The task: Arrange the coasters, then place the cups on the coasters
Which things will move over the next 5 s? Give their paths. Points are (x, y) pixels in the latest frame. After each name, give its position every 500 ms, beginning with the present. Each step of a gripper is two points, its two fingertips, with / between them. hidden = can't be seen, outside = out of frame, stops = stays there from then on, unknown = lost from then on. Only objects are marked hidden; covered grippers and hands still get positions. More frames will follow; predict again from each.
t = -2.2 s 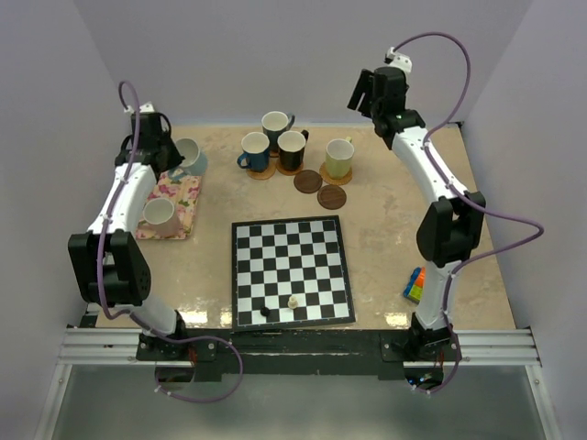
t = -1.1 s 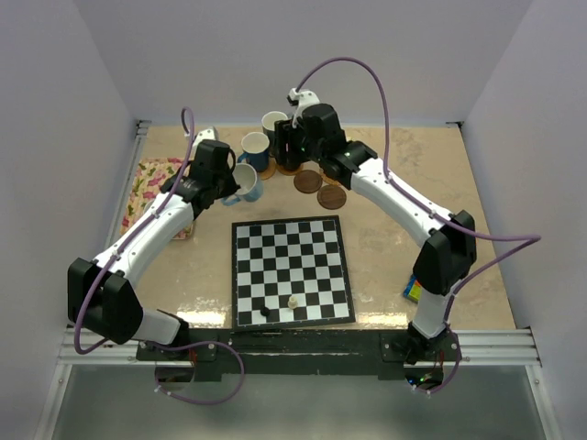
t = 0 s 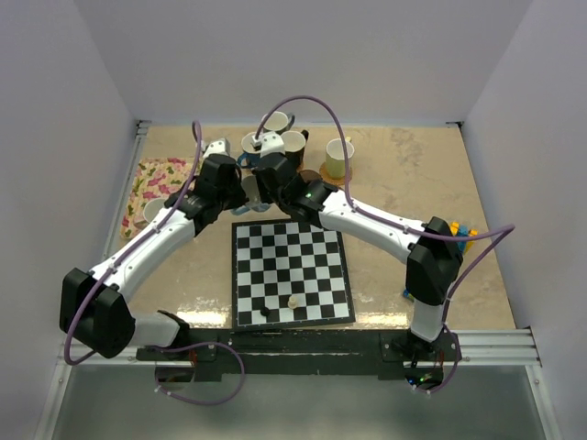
light blue mug: (254, 194) (265, 198) (281, 200) (281, 206) (281, 211) (282, 220) (279, 223) (277, 222) (286, 207) (300, 184) (307, 172)
robot's left gripper: (241, 193)/(243, 192) (237, 179)/(260, 178) (256, 178)/(277, 187) (259, 182)/(276, 189) (271, 190)/(273, 191) (272, 207)/(273, 207) (269, 206)/(269, 206) (268, 207)/(269, 207) (235, 172)/(256, 181) (210, 165)/(234, 170) (204, 164)/(229, 168)
robot's right gripper: (264, 183)/(269, 182) (280, 183)/(281, 182) (294, 182)/(295, 182) (289, 189)/(290, 188) (287, 190)/(288, 190) (286, 192)/(295, 187) (283, 201)/(299, 191) (285, 209)/(287, 208) (302, 197)/(302, 197) (314, 161)/(315, 161) (322, 161)/(322, 161)

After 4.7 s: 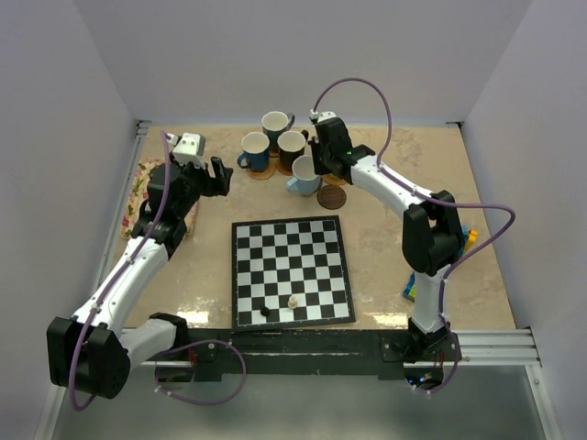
robot's right gripper: (318, 165)/(319, 165) (321, 158)/(322, 158) (320, 162)/(321, 161) (320, 158)/(320, 158) (320, 160)/(320, 160) (320, 158)/(321, 158) (317, 155)/(322, 154) (316, 152)/(323, 151) (314, 144)/(325, 141) (296, 150)/(309, 144) (283, 161)/(290, 157)

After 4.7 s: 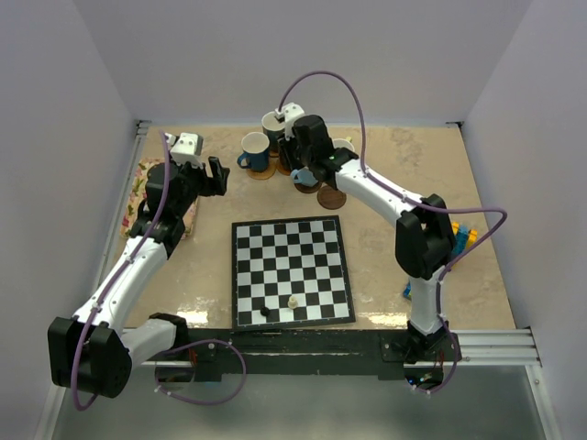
robot's right gripper: (286, 156)/(294, 151) (284, 167)/(291, 164) (287, 169)/(293, 165) (287, 172)/(294, 168) (286, 175)/(295, 169) (280, 161)/(290, 155) (305, 173)/(307, 172) (305, 183)/(308, 182) (303, 182)/(306, 181) stops

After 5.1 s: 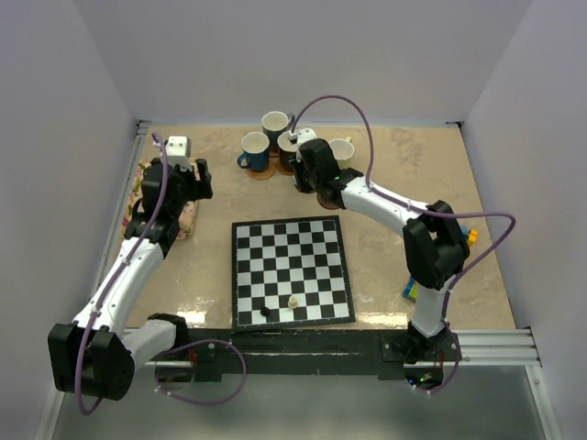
pink mug: hidden (160, 217) (166, 217) (169, 213) (188, 206) (225, 208) (234, 210) (245, 216) (288, 200) (331, 184) (335, 190)
robot's left gripper: (182, 174)/(209, 175) (141, 194)/(168, 192) (144, 206)/(162, 204) (156, 209)/(157, 209) (172, 191)/(172, 191) (213, 210)/(213, 210) (223, 210)/(223, 210) (223, 213)/(235, 208) (208, 184)/(234, 183) (200, 134)/(226, 136) (185, 143)/(211, 143)
robot's right gripper: (298, 179)/(304, 176) (290, 168)/(303, 161) (289, 171)/(303, 164) (289, 171)/(303, 164) (281, 172)/(295, 167) (241, 205)/(256, 200) (243, 207)/(254, 205) (257, 206)/(258, 206) (304, 173)/(305, 173) (349, 180)/(350, 180) (351, 189)/(351, 189)

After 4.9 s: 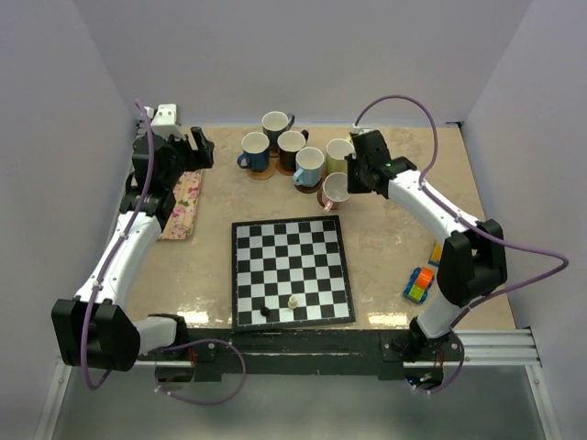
robot's left gripper: (185, 143)/(212, 143) (183, 143)/(210, 143) (182, 143)/(209, 143) (182, 143)/(209, 143) (182, 143)/(209, 143) (182, 143)/(209, 143) (182, 143)/(209, 143) (183, 144)/(210, 144) (184, 144)/(211, 144) (185, 147)/(212, 147) (149, 156)/(180, 150)
robot's right gripper: (351, 187)/(352, 187) (351, 183)/(351, 183) (348, 183)/(349, 183) (347, 184)/(348, 184) (347, 183)/(347, 183) (347, 184)/(348, 184) (346, 183)/(349, 183) (343, 181)/(352, 181) (339, 166)/(357, 167) (346, 161)/(367, 162) (377, 150)/(399, 153)

